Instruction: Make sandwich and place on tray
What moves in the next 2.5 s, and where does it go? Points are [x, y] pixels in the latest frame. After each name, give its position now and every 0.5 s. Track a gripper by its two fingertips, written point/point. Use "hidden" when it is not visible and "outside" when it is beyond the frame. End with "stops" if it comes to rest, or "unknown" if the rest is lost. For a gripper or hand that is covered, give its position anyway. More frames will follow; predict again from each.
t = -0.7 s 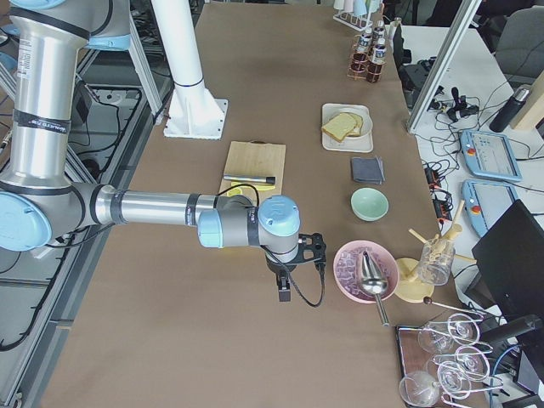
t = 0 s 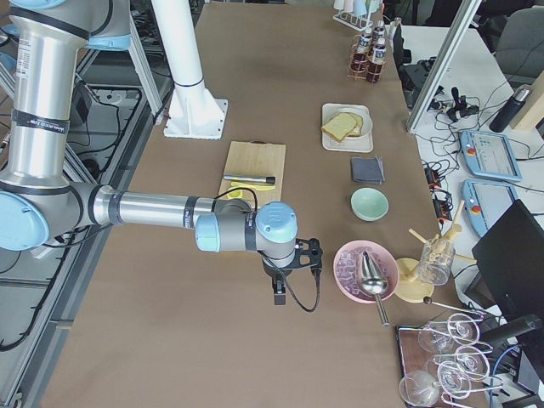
robot's right gripper: [279, 268]/[280, 298] [280, 270]/[278, 300] [292, 257]/[291, 287] [302, 248]/[300, 277] stops

